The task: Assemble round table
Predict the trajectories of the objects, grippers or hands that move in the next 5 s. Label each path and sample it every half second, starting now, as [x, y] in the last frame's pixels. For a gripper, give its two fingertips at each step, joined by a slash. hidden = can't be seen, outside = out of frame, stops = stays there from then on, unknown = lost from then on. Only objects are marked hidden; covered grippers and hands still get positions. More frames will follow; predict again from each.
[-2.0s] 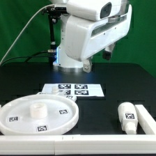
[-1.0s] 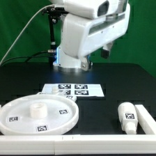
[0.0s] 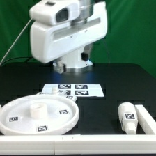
white cylindrical table leg: [128, 117] [128, 117] [128, 117] [128, 117] [128, 117] [128, 117] [128, 117] [128, 117] [128, 117] [127, 116] [125, 115]
gripper: [62, 72]/[81, 62] [52, 85]/[72, 75] [72, 83]/[95, 75] [77, 85]/[102, 78] [97, 96]/[126, 93] [101, 99]/[130, 96] [106, 108]/[136, 108] [111, 115]/[140, 116] [112, 120]/[141, 120] [118, 120]/[135, 120] [126, 120]/[126, 120]

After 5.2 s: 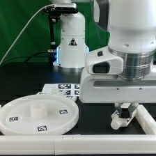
white cylindrical table leg: [125, 114] [114, 112] [103, 111] [101, 111] [101, 111] [101, 111] [100, 111] [99, 111] [101, 106] [108, 92] [110, 89]
gripper: [124, 117]/[124, 117] [120, 117]/[123, 117] [106, 119]/[130, 119] [100, 112]/[129, 112] [96, 111]/[126, 111] [82, 105]/[110, 109] [83, 111]/[110, 114] [89, 113]/[105, 115] [92, 113]/[104, 114] [101, 92]/[113, 94] [104, 90]/[116, 91]

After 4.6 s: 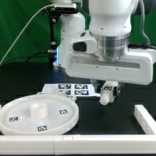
white cylindrical table leg: [109, 91] [111, 88] [108, 91] [106, 93] stops
white round tabletop: [38, 116] [38, 116] [38, 116] [38, 116] [38, 116] [38, 116] [38, 116] [38, 116] [38, 116] [38, 116] [43, 115]
gripper: [101, 92]/[113, 94] [104, 89]/[115, 91] [103, 93]/[114, 93] [101, 97]/[112, 97] [92, 91]/[113, 91] [80, 77]/[104, 75] [62, 81]/[88, 78] [50, 88]/[77, 84] [27, 105]/[53, 100] [27, 113]/[52, 107] [35, 112]/[51, 108]

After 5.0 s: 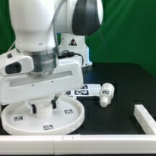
white round tabletop: [43, 115] [64, 116] [82, 119] [94, 123] [100, 122] stops
gripper: [35, 112]/[51, 108] [67, 113]/[83, 110] [69, 114]/[85, 111] [87, 119]/[102, 116] [91, 118]/[107, 116] [87, 119]/[111, 116] [87, 97]/[114, 95] [86, 98]/[113, 96] [94, 91]/[119, 91] [96, 87]/[119, 88] [94, 92]/[117, 93]

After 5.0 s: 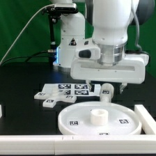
white cylindrical table leg: [107, 94] [107, 94] [110, 91] [113, 87] [116, 86] [118, 88] [117, 89] [114, 91] [112, 93] [110, 94] [110, 94]
gripper: [94, 92]/[117, 93] [96, 97]/[115, 99] [105, 95]/[115, 95] [110, 88]/[120, 87] [119, 90]/[125, 87] [120, 91]/[122, 87] [122, 92]/[120, 88] [123, 92]/[115, 89] [120, 93]/[110, 90] [116, 94]/[106, 92] [117, 96]/[107, 94]

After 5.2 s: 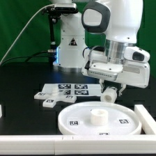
gripper: [117, 96]/[106, 94] [121, 96]/[101, 91] [122, 85]/[106, 77] [119, 85]/[109, 78] [112, 81]/[117, 77] [110, 80]/[121, 78] [101, 81]/[122, 81] [101, 81]/[124, 82] [97, 84]/[120, 86] [95, 86]/[119, 88] [100, 86]/[122, 89]

